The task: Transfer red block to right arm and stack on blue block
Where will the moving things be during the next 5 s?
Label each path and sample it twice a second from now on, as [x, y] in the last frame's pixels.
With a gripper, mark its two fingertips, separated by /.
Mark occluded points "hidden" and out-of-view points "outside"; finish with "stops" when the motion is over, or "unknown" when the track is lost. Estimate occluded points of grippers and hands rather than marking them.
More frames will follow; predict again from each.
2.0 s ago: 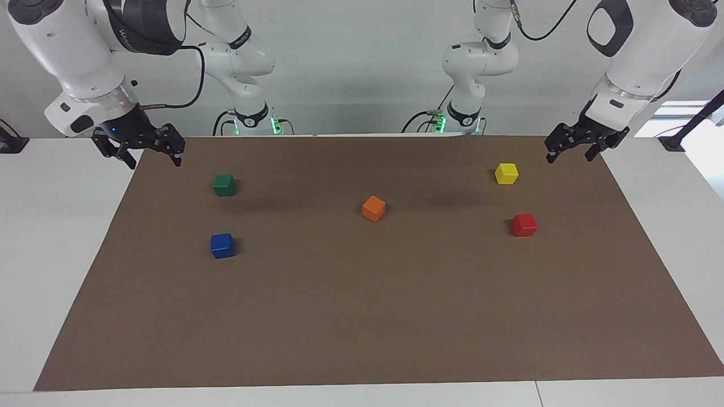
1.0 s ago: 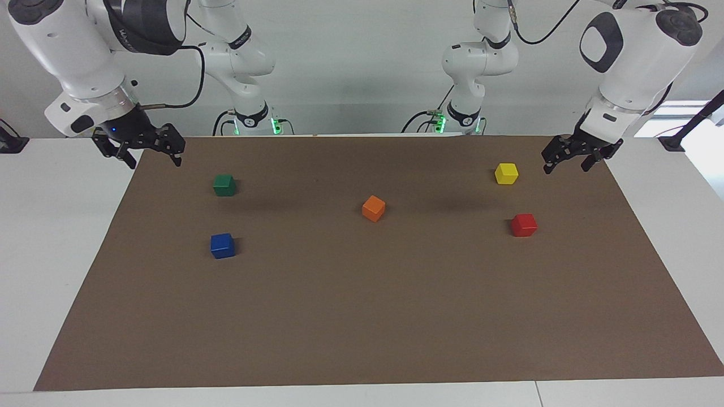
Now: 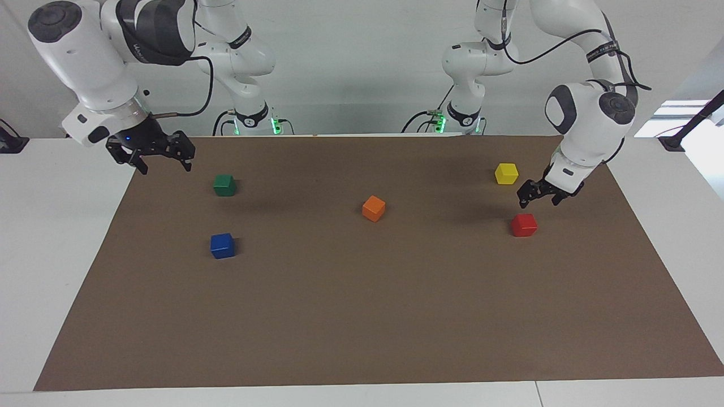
red block: [524, 225] [524, 225] [524, 225] [524, 225] [524, 225] [526, 223] [515, 207] [462, 181] [395, 170] [378, 174] [357, 171]
robot's left gripper: [525, 207]/[555, 204] [517, 218]/[546, 215] [514, 224]/[542, 221] [511, 228]/[539, 224] [512, 229]/[536, 226] [516, 229]/[532, 227] [508, 215]/[521, 209] [459, 175]/[466, 165] [389, 179]/[388, 165] [377, 189]/[370, 170] [357, 185]/[348, 164]
robot's right gripper: [147, 170]/[187, 168] [176, 189]/[212, 183] [225, 201]/[249, 180] [252, 183]/[255, 155] [268, 191]/[259, 172] [286, 185]/[270, 168] [306, 176]/[289, 159] [314, 168]/[296, 151] [328, 169]/[311, 152] [337, 169]/[322, 153] [344, 172]/[330, 156]

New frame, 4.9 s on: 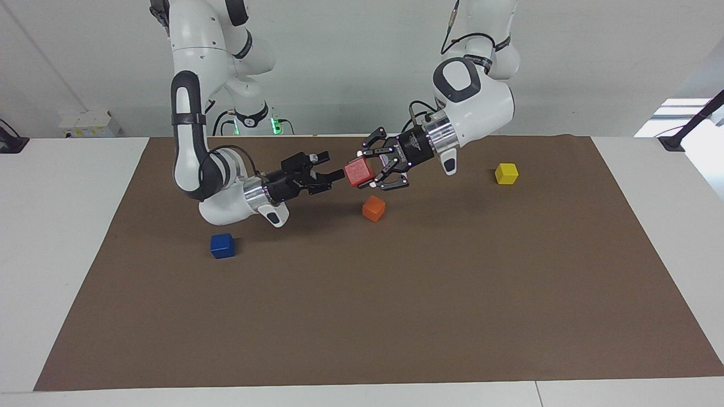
red block: [359, 172] [346, 164] [339, 160] [338, 161] [338, 162] [341, 164] [343, 167] [344, 168] [343, 170] [326, 169] [281, 181]
robot's left gripper: [359, 186]/[350, 166] [343, 177]/[337, 157] [336, 174]/[330, 155] [337, 176]/[331, 157] [337, 176]/[331, 157] [343, 180]/[333, 148] [366, 189]/[357, 157] [428, 195]/[422, 169] [473, 194]/[477, 175] [501, 191]/[518, 176] [520, 183]/[546, 175]
robot's right gripper: [344, 172]/[330, 155] [344, 173]/[330, 156] [346, 174]/[333, 157] [350, 173]/[341, 162] [350, 172]/[342, 162] [351, 174]/[343, 164] [351, 174]/[343, 164] [351, 175]/[344, 165] [350, 179]/[344, 169] [329, 178]/[332, 165] [273, 191]/[284, 182]

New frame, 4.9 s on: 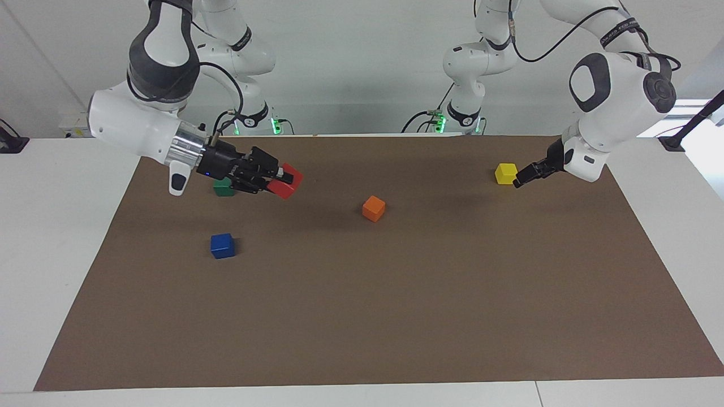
red block: [285, 181] [251, 184] [227, 190] [222, 201] [213, 214] [207, 227] [208, 235] [213, 236] stops
robot's left gripper: [519, 185]/[544, 176] [533, 172]/[562, 165] stops
robot's right gripper: [281, 190]/[291, 181] [229, 189]/[248, 185] [219, 192]/[237, 191] [212, 205]/[231, 202] [203, 219]/[223, 217] [198, 231]/[218, 229] [197, 243]/[217, 241] [203, 241]/[222, 239] stops

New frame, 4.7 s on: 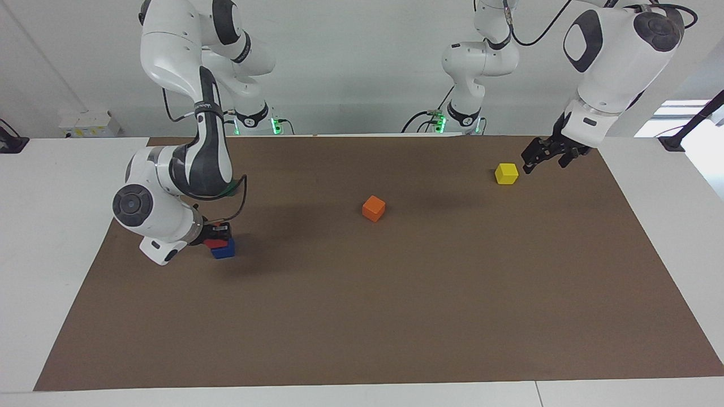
robot's left gripper: [529, 170]/[562, 164] [537, 170]/[569, 163] [558, 170]/[587, 161] [520, 170]/[554, 165] [518, 168]/[552, 164] [524, 164]/[557, 160] [525, 164]/[559, 160] [523, 164]/[556, 161] [523, 165]/[556, 161] [523, 165]/[556, 161] [532, 165]/[566, 160]

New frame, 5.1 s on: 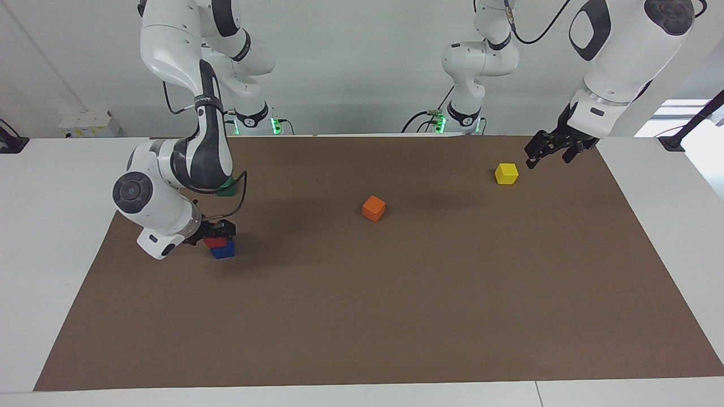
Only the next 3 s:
robot's left gripper: [533, 165]/[567, 159] [540, 164]/[573, 157] [558, 164]/[588, 155] [550, 164]/[582, 156] [529, 163]/[563, 158] stops
robot's right gripper: [195, 241]/[228, 237] [176, 224]/[214, 219] [160, 173]/[201, 167] [147, 151]/[189, 147] [147, 152]/[188, 148] [147, 154]/[188, 150] [142, 153]/[183, 150]

